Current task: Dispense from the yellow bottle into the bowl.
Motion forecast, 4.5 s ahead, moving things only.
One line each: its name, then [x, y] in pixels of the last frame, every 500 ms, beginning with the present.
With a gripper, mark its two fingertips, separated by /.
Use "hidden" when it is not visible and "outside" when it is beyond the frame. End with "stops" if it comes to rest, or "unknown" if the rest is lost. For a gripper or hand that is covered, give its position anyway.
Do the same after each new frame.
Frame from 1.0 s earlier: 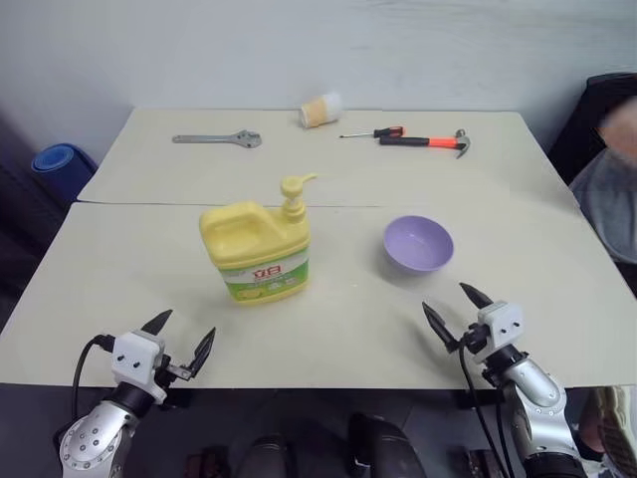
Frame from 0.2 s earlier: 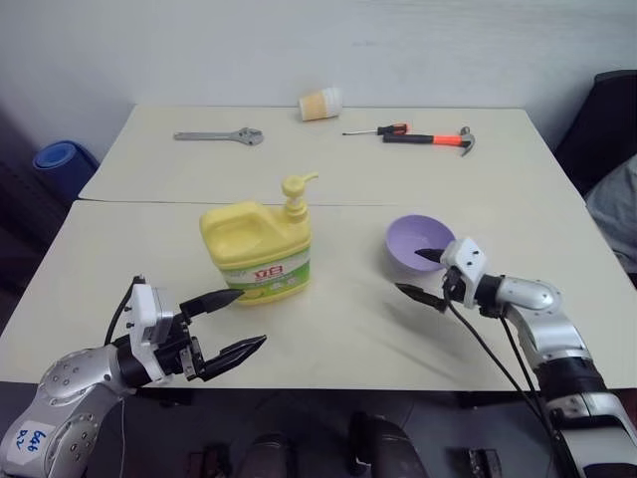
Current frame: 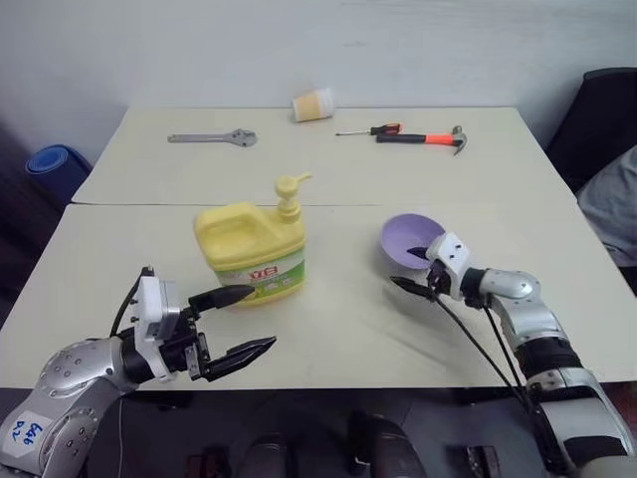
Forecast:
purple bowl: [413, 243] [414, 240] [368, 181] [330, 180] [320, 173] [317, 172] [316, 172] [316, 171] [327, 176] [384, 197]
left gripper: [255, 289]/[277, 339] [254, 264]/[276, 315] [271, 157]/[275, 164] [291, 160]/[294, 165] [289, 169]/[292, 174] [288, 167]/[291, 172] [288, 172]/[291, 177] [288, 177]/[291, 182] [279, 179]/[282, 184] [226, 160]/[229, 166]
right gripper: [390, 278]/[406, 251] [390, 263]/[399, 255] [356, 218]/[364, 205] [323, 217]/[329, 202] [315, 212]/[320, 196] [314, 211]/[320, 196] [313, 211]/[319, 195] [313, 210]/[319, 195] [323, 213]/[329, 198] [374, 229]/[381, 215]

